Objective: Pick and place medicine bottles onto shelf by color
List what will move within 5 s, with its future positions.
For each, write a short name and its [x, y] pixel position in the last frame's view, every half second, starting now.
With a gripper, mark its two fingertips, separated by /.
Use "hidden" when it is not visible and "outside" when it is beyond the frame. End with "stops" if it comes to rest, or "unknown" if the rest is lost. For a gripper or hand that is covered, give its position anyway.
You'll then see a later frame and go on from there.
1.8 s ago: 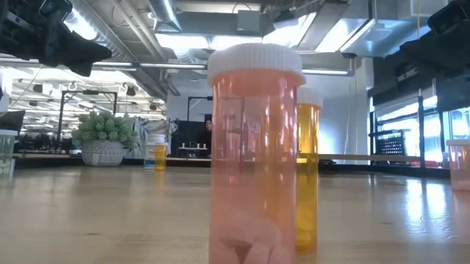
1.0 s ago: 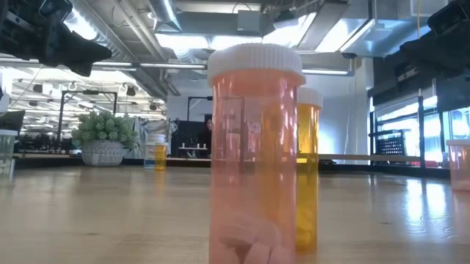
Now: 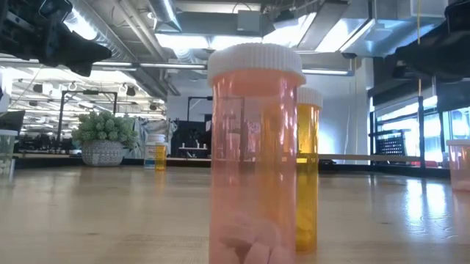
robot's left gripper: [109, 50]/[107, 49] [112, 22]/[110, 20] outside [95, 22]/[93, 19] [37, 41]/[37, 39] [38, 52]/[38, 50] [27, 80]/[26, 79] [30, 86]/[29, 83] [16, 111]/[10, 105] [8, 124]/[2, 121] [2, 136]/outside
robot's right gripper: [402, 57]/[399, 57] [383, 67]/[381, 68] stops

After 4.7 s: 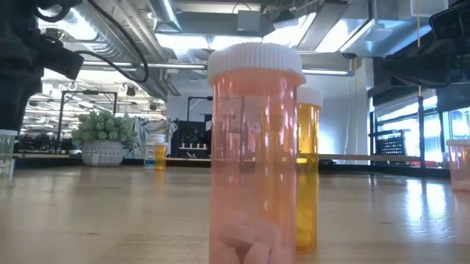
green pill bottle with white cap: [5, 154] [5, 154] [5, 154] [5, 154] [9, 148] [39, 115] [111, 69] [171, 49] [232, 30] hidden hidden
robot's left gripper: [6, 130]/outside [2, 136]/outside [1, 136]/outside [4, 135]/[1, 134] [6, 135]/[3, 134] [48, 89]/[46, 82] [127, 51]/[125, 44] [194, 25]/[194, 17] [238, 36]/[239, 31] [252, 68]/[252, 65] [257, 63]/[256, 61]
robot's right gripper: [383, 68]/[381, 68] [383, 68]/[381, 68] [383, 68]/[381, 68] [383, 68]/[381, 68] [383, 68]/[381, 68] [383, 68]/[381, 68] [383, 68]/[381, 68] [381, 68]/[380, 68] [380, 63]/[379, 63] [373, 32]/[371, 33] [370, 18]/[369, 19]

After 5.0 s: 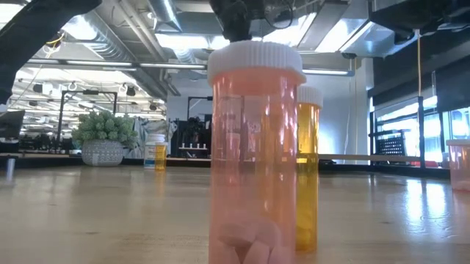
robot's left gripper: [257, 63]/[256, 61] [250, 66]/[251, 65] [259, 57]/[260, 54] [271, 70]/[272, 67] [274, 85]/[274, 83] [278, 97]/[279, 95] [274, 116]/[275, 115] [261, 121]/[262, 121] [256, 122]/[257, 122] [258, 128]/[258, 128] [256, 129]/[257, 129]
robot's right gripper: [370, 18]/[369, 19] [367, 14]/[367, 15] [368, 6]/[367, 7] stops

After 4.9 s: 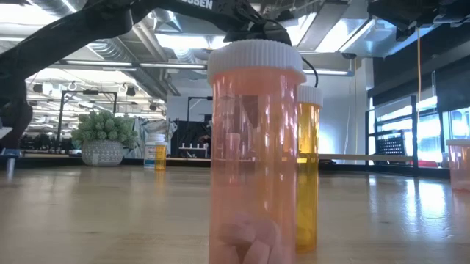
robot's left gripper: [256, 129]/[257, 129] [256, 129]/[257, 129] [255, 129]/[256, 129] [255, 123]/[256, 124] [249, 98]/[251, 98] [215, 87]/[217, 83] [208, 58]/[210, 51] [221, 59]/[218, 48] [237, 82]/[229, 74] [237, 84]/[229, 74] [234, 77]/[228, 69]
robot's right gripper: [368, 8]/[367, 10] [368, 8]/[367, 10] [368, 8]/[367, 10] [368, 8]/[367, 10] [368, 9]/[367, 10] [368, 9]/[367, 11] [368, 10]/[367, 11] [368, 10]/[367, 12] [368, 10]/[367, 12] [365, 16]/[364, 17] outside

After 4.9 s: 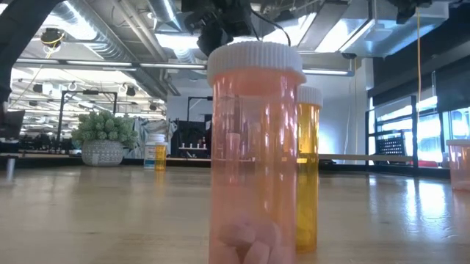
robot's left gripper: [234, 80]/[228, 71] [229, 67]/[224, 59] [222, 55]/[218, 47] [210, 44]/[206, 36] stops
robot's right gripper: outside [346, 3]/[346, 4] [319, 20]/[320, 22] [269, 37]/[270, 38] [264, 61]/[266, 64] [258, 87]/[267, 96] [253, 109]/[262, 116] [252, 122]/[260, 127] [248, 125]/[257, 130] [252, 127]/[261, 131] [252, 127]/[260, 131]

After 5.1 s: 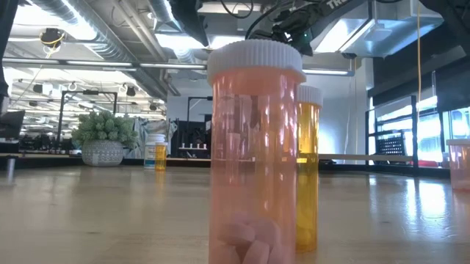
robot's left gripper: [208, 46]/[205, 38] [208, 46]/[205, 38] [208, 46]/[205, 38] [208, 46]/[205, 38] [216, 43]/[214, 35] [216, 43]/[214, 35] [216, 43]/[214, 35] [216, 43]/[214, 35] [216, 43]/[214, 35] [215, 43]/[213, 35] [213, 46]/[211, 39]
robot's right gripper: [252, 127]/[260, 131] [254, 128]/[259, 130] [254, 124]/[260, 127] [250, 115]/[255, 118] [253, 124]/[258, 127] [248, 124]/[253, 126] [248, 127]/[253, 129] [247, 132]/[253, 134] [247, 132]/[253, 134] [248, 132]/[257, 135] [249, 112]/[257, 115]

